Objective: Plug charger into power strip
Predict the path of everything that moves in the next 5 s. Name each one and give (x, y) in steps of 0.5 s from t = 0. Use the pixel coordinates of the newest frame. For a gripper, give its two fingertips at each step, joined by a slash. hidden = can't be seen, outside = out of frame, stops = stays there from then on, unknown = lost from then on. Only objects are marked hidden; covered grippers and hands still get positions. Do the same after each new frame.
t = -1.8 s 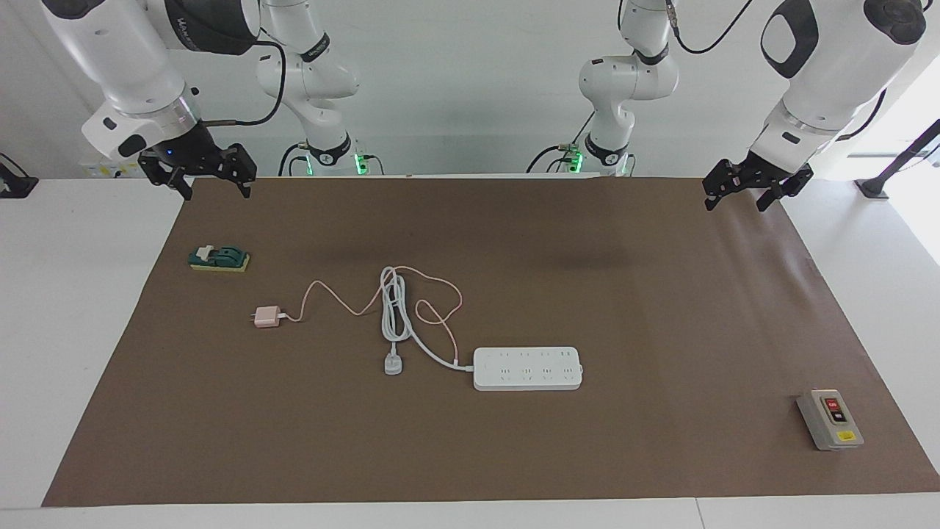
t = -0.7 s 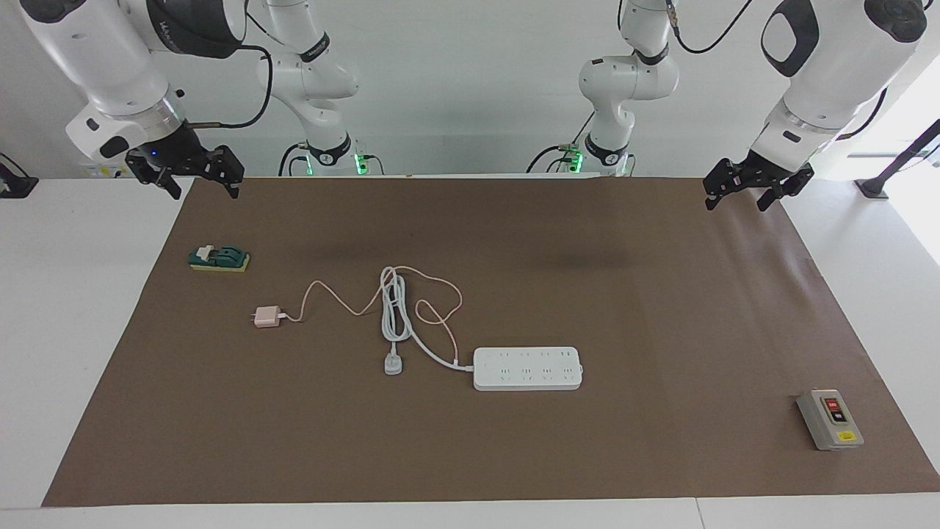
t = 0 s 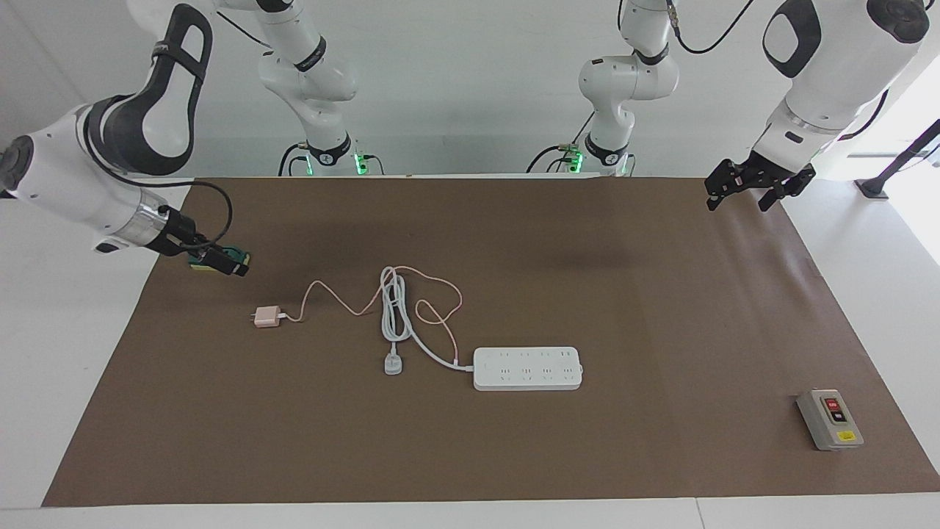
pink charger with cable: (267, 316) (267, 316) (267, 316) (267, 316) (267, 319) (268, 320) (276, 321) (318, 317) (401, 301) (465, 292) (524, 275)
robot's left gripper: (714, 205)/(762, 205) (713, 207)/(761, 206) (712, 217)/(759, 216) (687, 219)/(729, 222) (649, 223)/(673, 237) (623, 238)/(627, 257) (601, 227)/(594, 255) (569, 222)/(556, 246) (570, 248)/(562, 268) (566, 255)/(559, 275) (563, 254)/(556, 275)
robot's right gripper: (220, 252)/(245, 270) (253, 289)/(259, 318) (264, 299)/(265, 332) (269, 304)/(270, 337) (269, 308)/(268, 339) (272, 315)/(271, 332) (280, 317)/(281, 335) (334, 307)/(336, 326) (417, 293)/(421, 314) (485, 279)/(490, 300) (521, 266)/(526, 286)

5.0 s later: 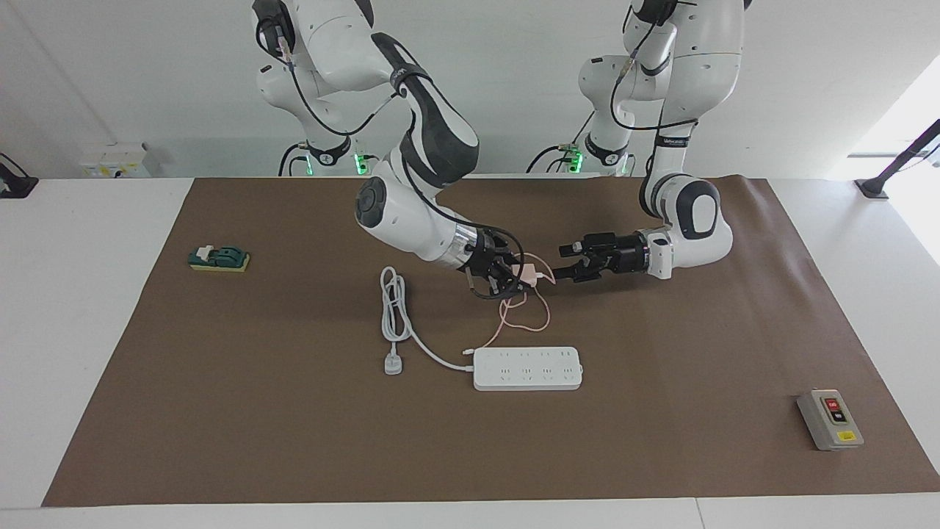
pink charger with cable: (526, 275) (537, 270) (543, 267) (545, 267) (545, 267) (545, 267) (546, 267) (546, 267) (547, 269) (583, 272) (639, 255)
robot's left gripper: (563, 254)/(556, 275) (559, 255)/(552, 277) (557, 251)/(550, 275) (557, 255)/(550, 279) (558, 260)/(549, 286) (557, 257)/(548, 283) (556, 256)/(546, 281) (545, 264)/(542, 272) (545, 263)/(542, 272) (575, 271)/(575, 281) (631, 249)/(638, 257)
robot's right gripper: (521, 266)/(527, 286) (539, 261)/(545, 280) (538, 262)/(544, 281) (540, 261)/(546, 280) (540, 261)/(546, 280) (540, 261)/(546, 280) (541, 260)/(547, 279) (541, 260)/(547, 279) (538, 255)/(546, 284) (511, 269)/(516, 308) (446, 285)/(447, 326)

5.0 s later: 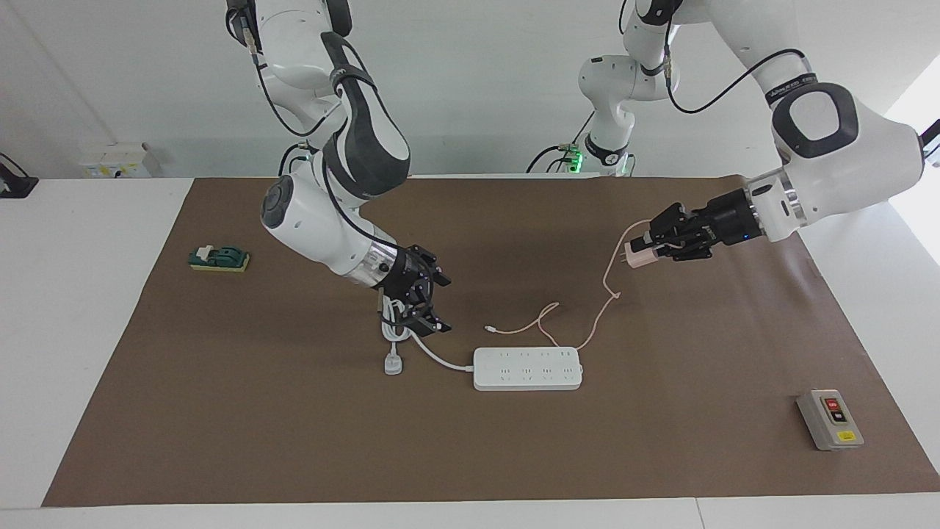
pink charger with cable: (640, 254) (686, 242) (717, 228) (731, 228) (745, 229) (748, 242) (700, 263) (653, 284) (614, 306) (588, 330) (571, 346)
robot's left gripper: (632, 249)/(639, 256) (690, 232)/(703, 235) (720, 220)/(734, 221) (728, 220)/(742, 220) (739, 227)/(753, 226) (737, 244)/(750, 240) (701, 269)/(709, 260) (645, 296)/(647, 283) (582, 327)/(581, 314) (571, 347)/(569, 334) (574, 357)/(572, 344)
robot's right gripper: (445, 284)/(446, 326) (365, 286)/(376, 323) (313, 283)/(341, 307) (250, 274)/(293, 283) (197, 230)/(250, 232) (195, 189)/(249, 191) stops

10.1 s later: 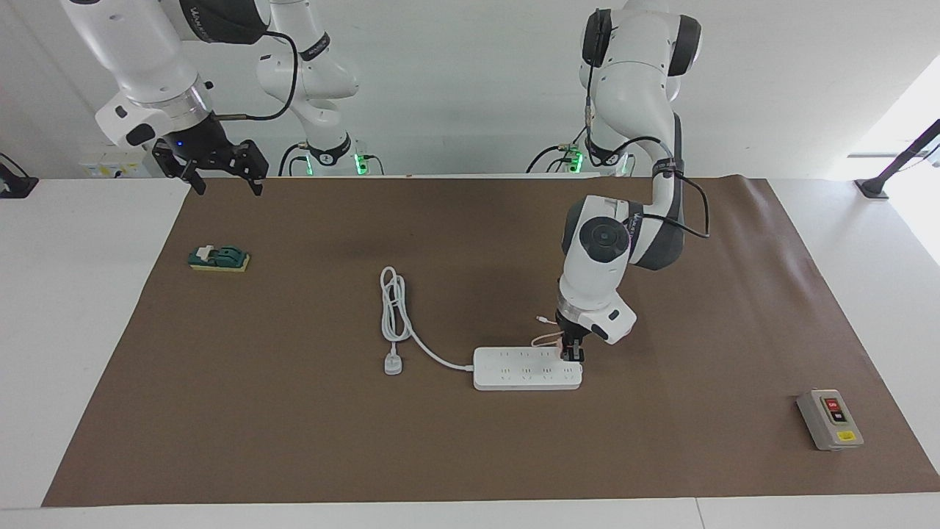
robot's left gripper: (568, 356)/(566, 343) (568, 357)/(566, 344) (573, 360)/(570, 338) (618, 365)/(606, 326) (715, 340)/(710, 302) (787, 296)/(803, 267) (784, 245)/(815, 224) (735, 233)/(771, 218) (702, 243)/(741, 231) (697, 201)/(741, 193) (677, 198)/(724, 194)

